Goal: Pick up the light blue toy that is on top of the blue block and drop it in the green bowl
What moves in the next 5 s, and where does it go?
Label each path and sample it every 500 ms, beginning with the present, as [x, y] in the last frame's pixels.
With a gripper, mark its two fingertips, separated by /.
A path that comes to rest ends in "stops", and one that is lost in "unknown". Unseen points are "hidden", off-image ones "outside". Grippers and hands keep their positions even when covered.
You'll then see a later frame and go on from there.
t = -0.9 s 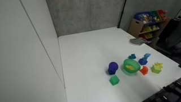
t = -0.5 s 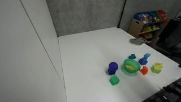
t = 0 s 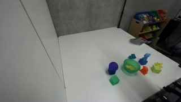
light blue toy: [146, 57] [146, 57] [146, 57] [146, 57] [146, 57] [146, 57] [146, 57] [146, 56] [145, 56] [139, 55] [134, 55]
gripper: outside outside/[173, 42] [177, 42]/[166, 44] [169, 48]/[158, 48] [161, 49]/[150, 50] [156, 50]/[147, 51] [153, 54]/[143, 55] [151, 56]/[142, 57] [148, 57]/[144, 57] [141, 55]/[138, 56] [136, 54]/[132, 55]

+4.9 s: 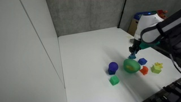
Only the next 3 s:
light blue toy: [134, 54] [134, 64] [134, 66] stops
gripper: [136, 53]/[133, 54] [139, 54]/[133, 57] [142, 48]/[134, 51] [148, 39]/[139, 43] [158, 30]/[148, 33] [180, 23]/[169, 25] outside

